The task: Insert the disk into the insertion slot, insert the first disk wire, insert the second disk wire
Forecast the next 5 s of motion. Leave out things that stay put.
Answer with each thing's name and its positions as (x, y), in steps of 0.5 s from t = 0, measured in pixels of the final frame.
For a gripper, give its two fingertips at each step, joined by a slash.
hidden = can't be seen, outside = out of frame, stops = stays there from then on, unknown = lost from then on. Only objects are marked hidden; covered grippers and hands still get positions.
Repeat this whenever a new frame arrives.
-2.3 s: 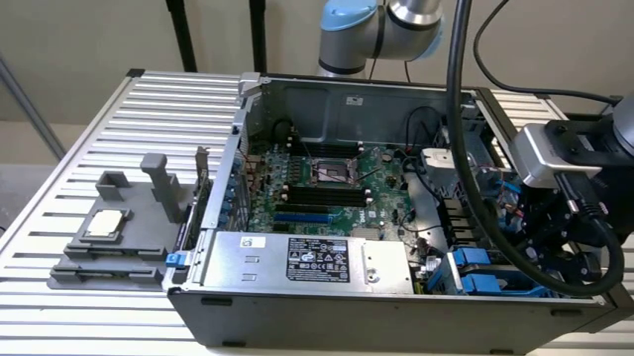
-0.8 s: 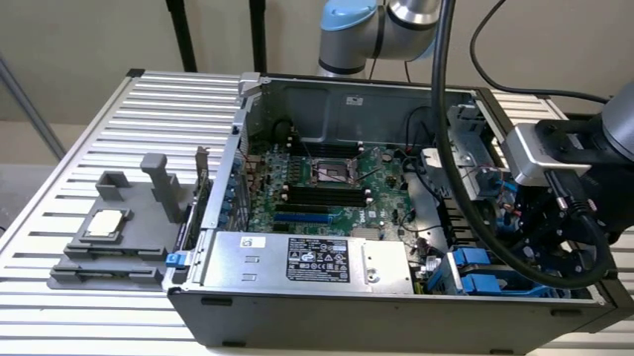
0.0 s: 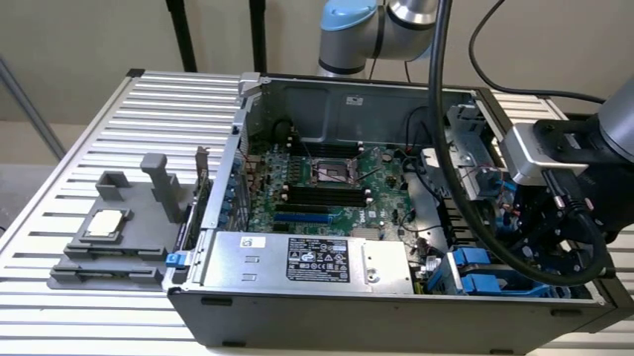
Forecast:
gripper: (515, 249)/(517, 255) (514, 251)/(516, 256) (514, 251)/(516, 256) (515, 251)/(517, 257) (515, 251)/(517, 257) (520, 241)/(525, 253) (531, 230)/(537, 242) (543, 217)/(549, 230) (551, 206)/(557, 219) stops

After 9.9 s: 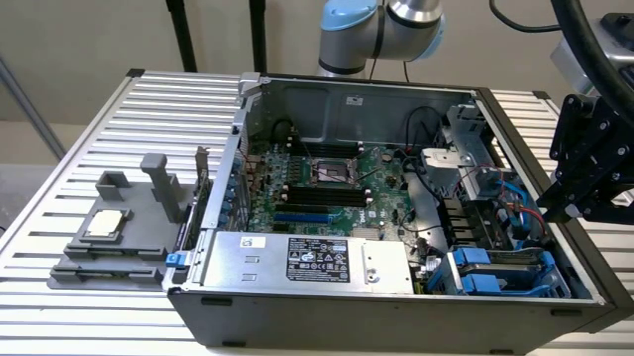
gripper: (549, 206)/(555, 219) (549, 206)/(555, 219) (551, 204)/(557, 217) (561, 193)/(568, 206) (561, 191)/(568, 205) (556, 183)/(565, 197) (556, 183)/(563, 192) (559, 187)/(560, 188) stops

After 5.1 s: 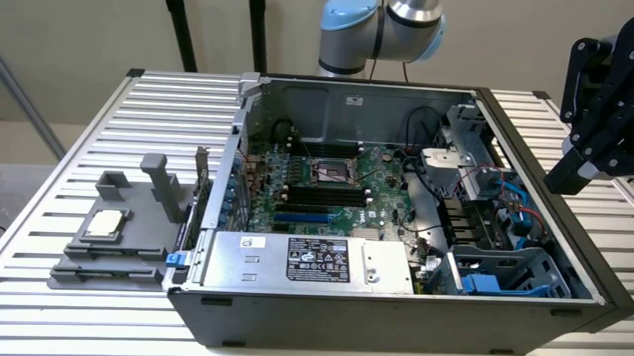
hard disk in blue caddy: hidden hidden (606, 336) (598, 290) (586, 247) (557, 210) stops
gripper: (559, 187)/(560, 188) (559, 187)/(560, 188) (554, 180)/(565, 196) (548, 169)/(574, 206) (546, 161)/(581, 211) (545, 159)/(583, 213) (545, 159)/(583, 212) (547, 164)/(578, 209) (548, 169)/(574, 205) (551, 175)/(569, 201) (552, 177)/(567, 199)

